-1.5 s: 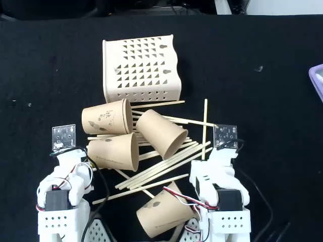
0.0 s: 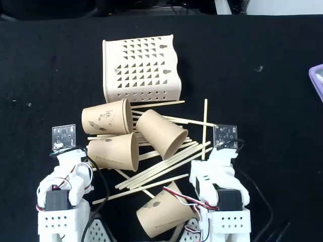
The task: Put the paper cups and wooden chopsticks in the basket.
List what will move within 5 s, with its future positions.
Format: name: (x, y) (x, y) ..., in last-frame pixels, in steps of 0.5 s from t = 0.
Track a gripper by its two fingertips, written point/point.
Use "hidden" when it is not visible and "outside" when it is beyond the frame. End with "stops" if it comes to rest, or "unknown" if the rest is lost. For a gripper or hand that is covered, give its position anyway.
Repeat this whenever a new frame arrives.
beige perforated plastic basket: (141, 69) (141, 69) (141, 69) (141, 69) (141, 69) (141, 69) (139, 68) (136, 68) (106, 54) (85, 58) (85, 58)
left gripper: (94, 164)/(89, 165) (94, 164)/(89, 165) (95, 164)/(90, 165) (54, 150)/(48, 152) (29, 114)/(22, 121) (76, 93)/(60, 104) (86, 80)/(75, 90) (97, 67)/(90, 75) (79, 72)/(75, 77) (51, 74)/(47, 78) (65, 41)/(57, 52)
right gripper: (204, 165)/(212, 165) (204, 165)/(212, 165) (204, 164)/(212, 164) (201, 131)/(215, 132) (211, 108)/(232, 105) (222, 107)/(251, 103) (213, 111)/(239, 108) (204, 115)/(227, 114) (197, 118)/(219, 117) stops

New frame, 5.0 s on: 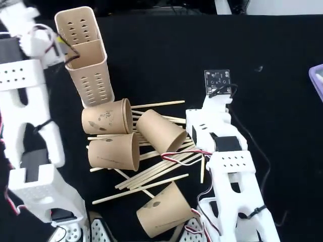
beige perforated plastic basket: (85, 58) (100, 60) (115, 63) (140, 78) (154, 87) (158, 89) (162, 87) (167, 77) (172, 68) (170, 68) (166, 70)
brown paper cup: (161, 134) (161, 134) (161, 134) (162, 134) (165, 135) (169, 136) (172, 137) stops
nested brown paper cups: (108, 118) (108, 120) (108, 122) (108, 136) (107, 145) (106, 147) stops
brown paper cup: (115, 152) (115, 154) (115, 155) (110, 172) (105, 182) (103, 186) (101, 189) stops
left gripper: (65, 41)/(57, 52) (85, 52)/(77, 57) (105, 62)/(98, 63) (128, 80)/(121, 77) (140, 89)/(133, 85) (144, 91)/(138, 87) (147, 86)/(141, 83) (147, 71)/(141, 71) (146, 55)/(140, 59) (149, 52)/(137, 58) (145, 57)/(129, 64)
right gripper: (197, 118)/(219, 117) (201, 117)/(223, 116) (204, 115)/(226, 115) (204, 89)/(227, 89) (200, 73)/(223, 74) (196, 67)/(217, 69) (196, 64)/(214, 66) (204, 66)/(217, 67) (212, 68)/(219, 68) (210, 67)/(217, 67) (204, 67)/(211, 67)

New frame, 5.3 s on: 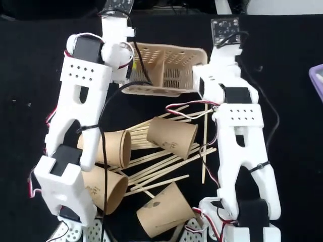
beige perforated plastic basket: (164, 70) (157, 85) (151, 93) (148, 88) (142, 87) (139, 88) stops
brown paper cup: (172, 137) (170, 139) (169, 140) (169, 141) (165, 145) (163, 147) (163, 147) (158, 147) (155, 148) (157, 146) (174, 138)
left gripper: (136, 67)/(128, 69) (127, 81)/(120, 82) (120, 86)/(114, 87) (116, 71)/(106, 76) (111, 62)/(99, 70) (98, 75)/(86, 83) (80, 106)/(70, 112) (81, 129)/(73, 134) (85, 140)/(77, 145) stops
right gripper: (199, 69)/(206, 68) (192, 82)/(199, 80) (185, 87)/(192, 85) (184, 72)/(193, 70) (185, 65)/(198, 62) (188, 89)/(204, 85) (187, 130)/(205, 124) (174, 148)/(193, 139) (166, 157)/(181, 147) (167, 157)/(174, 152) (183, 152)/(189, 147)

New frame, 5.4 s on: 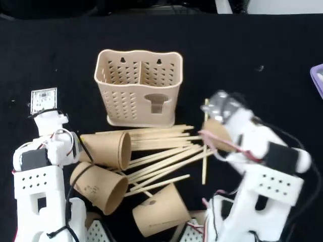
brown paper cup: (226, 138) (245, 147) (242, 145) (241, 103) (209, 58) (175, 55) (171, 57) (167, 58) (170, 57) (169, 59) (162, 69)
right gripper: (234, 153)/(240, 149) (251, 160)/(255, 156) (245, 158)/(249, 154) (239, 120)/(244, 116) (201, 78)/(206, 75) (174, 66)/(179, 63) (171, 67)/(176, 64) (169, 68)/(174, 65) (171, 65)/(176, 61) (172, 63)/(178, 55) (169, 65)/(178, 46)

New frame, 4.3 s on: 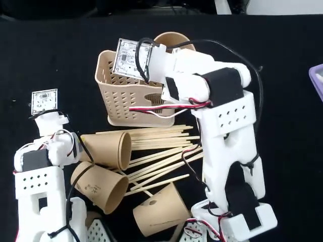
brown paper cup: (172, 55) (165, 65) (158, 74) stops
nested brown paper cups: (105, 150) (105, 150) (105, 150) (105, 150) (105, 150) (105, 150) (105, 150) (105, 150) (105, 150) (104, 151) (100, 155)
left gripper: (85, 141)/(77, 146) (85, 141)/(77, 146) (85, 141)/(77, 146) (85, 141)/(77, 146) (85, 141)/(77, 146) (85, 141)/(77, 146) (85, 141)/(77, 146) (85, 141)/(77, 146) (85, 141)/(77, 146) (80, 141)/(73, 147) (70, 141)/(63, 148)
right gripper: (173, 63)/(178, 58) (170, 64)/(178, 49) (168, 66)/(178, 40) (178, 70)/(195, 50) (172, 127)/(189, 108) (153, 164)/(169, 149) (149, 173)/(165, 158) (142, 168)/(157, 155) (136, 164)/(151, 151) (128, 163)/(143, 149) (116, 168)/(129, 150)

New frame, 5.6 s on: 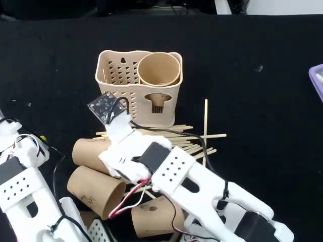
nested brown paper cups: (99, 156) (99, 156) (97, 155) (104, 144) (145, 121) (178, 100) (173, 83) (168, 66) (163, 56) (158, 68) (158, 68)
brown paper cup: (97, 192) (97, 192) (97, 192) (96, 194) (98, 189) (100, 185) stops
right gripper: (107, 165)/(119, 148) (105, 170)/(116, 154) (103, 172)/(108, 167) (114, 161)/(119, 156) (149, 144)/(154, 139) (176, 126)/(182, 122) (173, 103)/(179, 99) (170, 81)/(175, 77) (167, 62)/(174, 54) (168, 70)/(184, 45) (188, 108)/(209, 83)

